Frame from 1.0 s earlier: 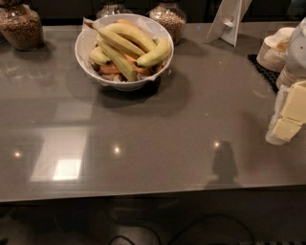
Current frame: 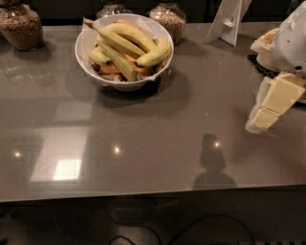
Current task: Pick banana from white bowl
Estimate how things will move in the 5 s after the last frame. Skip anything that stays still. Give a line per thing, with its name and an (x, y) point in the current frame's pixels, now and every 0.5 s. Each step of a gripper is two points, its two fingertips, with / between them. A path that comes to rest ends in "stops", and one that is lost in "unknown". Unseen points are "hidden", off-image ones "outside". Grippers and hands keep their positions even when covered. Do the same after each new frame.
robot gripper: (252, 128)/(253, 46) (216, 107)/(226, 27) (193, 89)/(209, 8) (178, 79)/(194, 1) (157, 60)/(169, 5) (142, 41)/(149, 11) (134, 30)/(141, 15) (125, 44)/(131, 27) (120, 55)/(125, 33) (122, 57)/(127, 35) (125, 56)/(130, 36)

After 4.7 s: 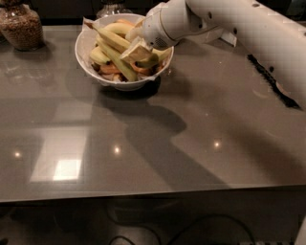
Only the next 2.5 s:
yellow banana with long stem: (118, 42) (120, 40) (123, 39) (128, 35) (133, 28) (138, 19)
robot gripper: (122, 58)/(128, 36) (127, 55)/(131, 36) (131, 52)/(134, 35) (136, 50)/(140, 33) (141, 43)/(145, 26) (146, 34)/(149, 16)

